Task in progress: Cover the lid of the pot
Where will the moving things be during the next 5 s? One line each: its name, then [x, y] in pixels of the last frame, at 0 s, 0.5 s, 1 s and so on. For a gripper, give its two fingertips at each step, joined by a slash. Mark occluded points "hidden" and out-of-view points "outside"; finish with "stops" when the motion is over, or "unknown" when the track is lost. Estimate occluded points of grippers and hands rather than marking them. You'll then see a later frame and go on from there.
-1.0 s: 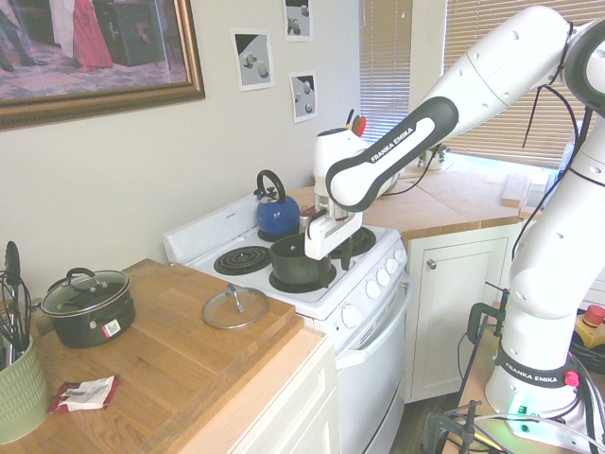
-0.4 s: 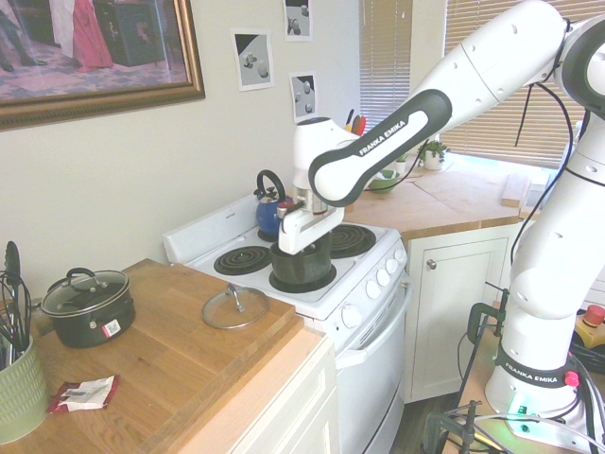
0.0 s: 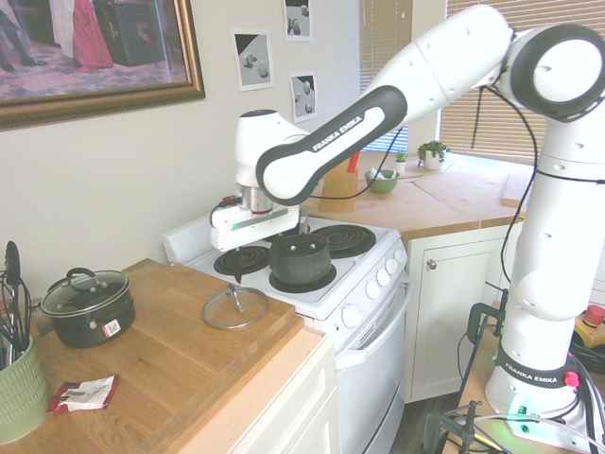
glass lid with metal handle: [235, 307] [235, 307] [235, 307] [235, 307] [235, 307] [234, 304] [232, 280] [256, 240] [298, 241] stops
robot gripper: [238, 283]/[277, 269] [216, 295]/[252, 282] [216, 303]/[252, 290] [222, 303]/[247, 293] [227, 302]/[241, 296] [231, 297]/[236, 295] [228, 272]/[235, 270] [251, 230]/[260, 229] [293, 233]/[301, 231] [292, 229]/[298, 227] [290, 234]/[297, 232]

